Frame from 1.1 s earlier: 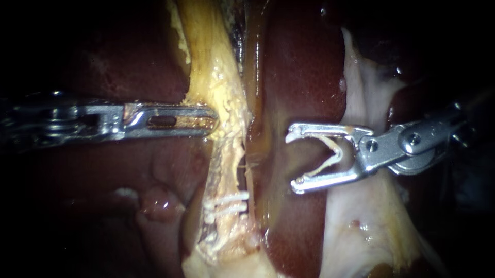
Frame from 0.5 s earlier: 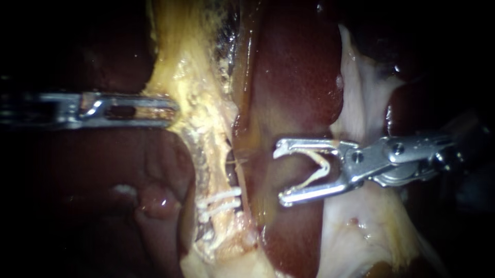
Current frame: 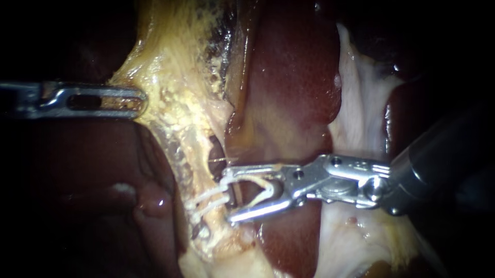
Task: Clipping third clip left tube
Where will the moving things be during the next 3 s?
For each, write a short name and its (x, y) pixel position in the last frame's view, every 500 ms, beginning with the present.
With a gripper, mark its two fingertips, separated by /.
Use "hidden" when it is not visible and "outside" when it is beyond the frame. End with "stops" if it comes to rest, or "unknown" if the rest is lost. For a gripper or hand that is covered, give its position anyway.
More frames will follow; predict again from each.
white surgical clip: (251, 193) (234, 171) (216, 166) (211, 184) (200, 193) (183, 190) (176, 178)
yellowish gallbladder with duct: (188, 93) (179, 91) (178, 91) stops
left gripper: (147, 104)/(145, 101) (132, 102)/(130, 99) (132, 103)/(130, 100) (132, 103)/(130, 100) (131, 101)/(128, 98) stops
right gripper: (224, 172)/(230, 219) (212, 154)/(217, 195) (201, 149)/(193, 187) (190, 169)/(190, 210) (175, 182)/(183, 218) (155, 183)/(168, 211) (148, 173)/(161, 197)

